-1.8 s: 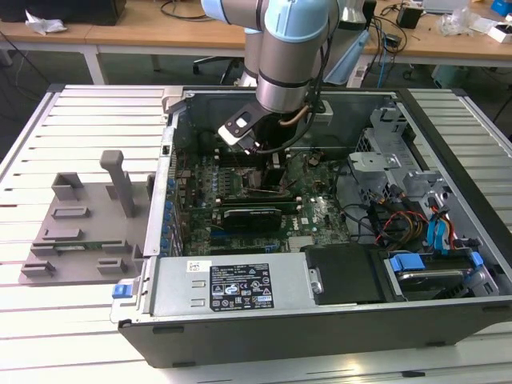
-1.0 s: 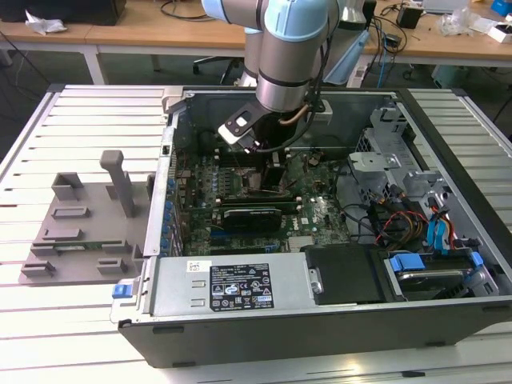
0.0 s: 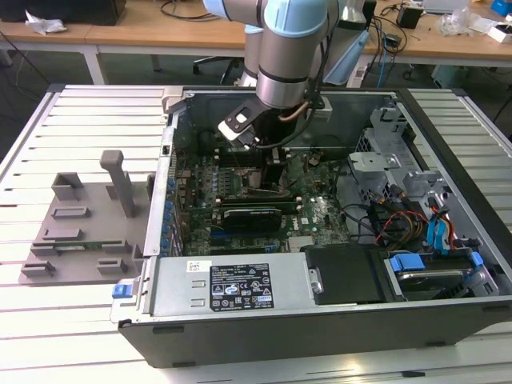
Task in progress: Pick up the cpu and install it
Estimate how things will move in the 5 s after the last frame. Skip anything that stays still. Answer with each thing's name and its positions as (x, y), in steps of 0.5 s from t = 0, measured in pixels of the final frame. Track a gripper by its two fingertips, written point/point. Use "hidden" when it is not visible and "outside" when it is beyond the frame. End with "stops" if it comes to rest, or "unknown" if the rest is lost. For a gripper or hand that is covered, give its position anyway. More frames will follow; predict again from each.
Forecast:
gripper: (264, 189)/(261, 170) (264, 185)/(261, 169) (264, 183)/(262, 173) (263, 180)/(263, 179) (263, 181)/(263, 180) (262, 182)/(262, 182) (265, 180)/(265, 180) (266, 174)/(266, 174) (267, 168)/(267, 168) (268, 162)/(268, 162) (269, 155)/(269, 155)

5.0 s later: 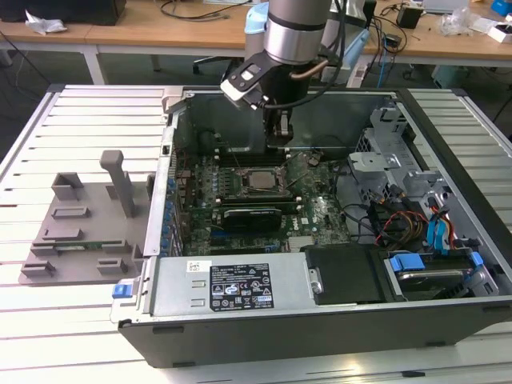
gripper: (269, 155)/(269, 155) (269, 150)/(269, 150) (269, 150)/(269, 150) (269, 150)/(269, 150) (273, 150)/(273, 149) (279, 150)/(279, 149) (285, 150)/(285, 149) (288, 150)/(288, 149) (292, 150)/(292, 149) (295, 149)/(295, 149) (296, 149)/(296, 149)

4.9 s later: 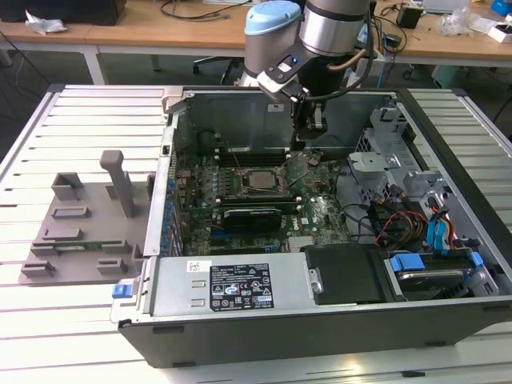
gripper: (296, 149)/(296, 149) (297, 149)/(297, 149) (299, 149)/(299, 149) (304, 149)/(304, 149) (306, 149)/(306, 149) (311, 149)/(311, 149) (314, 149)/(314, 149) (316, 150)/(316, 150) (317, 152)/(317, 151) stops

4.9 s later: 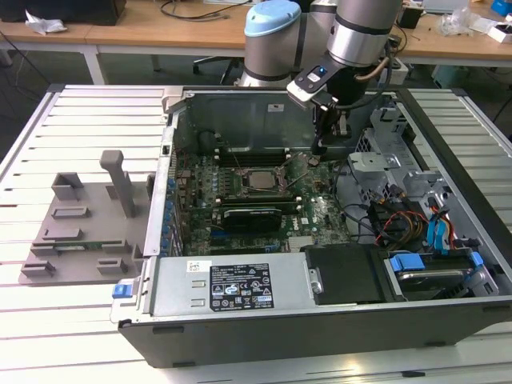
gripper: (317, 154)/(317, 154) (317, 155)/(317, 155) (317, 157)/(317, 156) (317, 158)/(317, 157) (317, 159)/(316, 159) (316, 160)/(316, 160) (316, 162)/(316, 162) (314, 163)/(314, 163) (313, 163)/(313, 162) (313, 163)/(312, 163) (309, 163)/(309, 163)

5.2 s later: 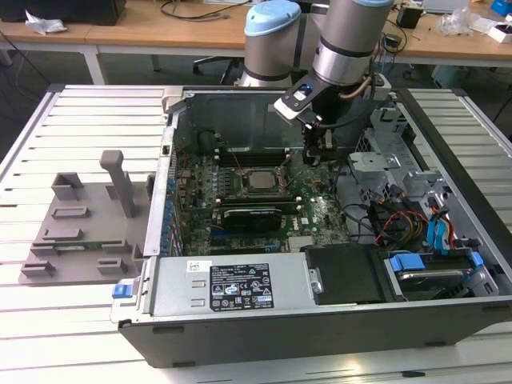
metal CPU socket load plate: (290, 168) (287, 167) (284, 166) (282, 166) (280, 166) (268, 176) (263, 180) stops
gripper: (307, 163)/(307, 163) (301, 163)/(301, 163) (297, 163)/(297, 163) (293, 163)/(293, 163) (290, 163)/(290, 163) (285, 163)/(285, 163) (282, 163)/(282, 163) (279, 163)/(279, 163) (276, 163)/(276, 163) (273, 163)/(273, 163) (270, 164)/(270, 163)

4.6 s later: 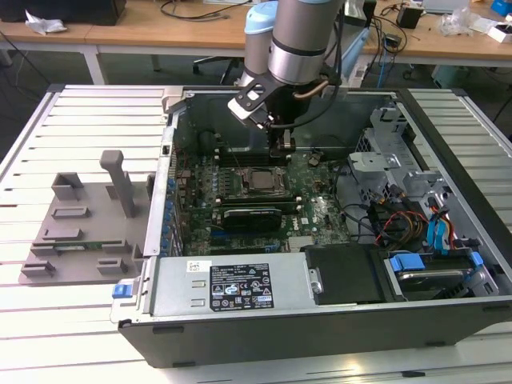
gripper: (272, 163)/(272, 163) (269, 164)/(269, 163) (266, 164)/(266, 163) (262, 164)/(262, 163) (260, 164)/(260, 164) (254, 164)/(254, 164) (252, 164)/(252, 164) (249, 164)/(249, 164) (247, 164)/(247, 164) (244, 164)/(244, 164) (241, 164)/(241, 164)

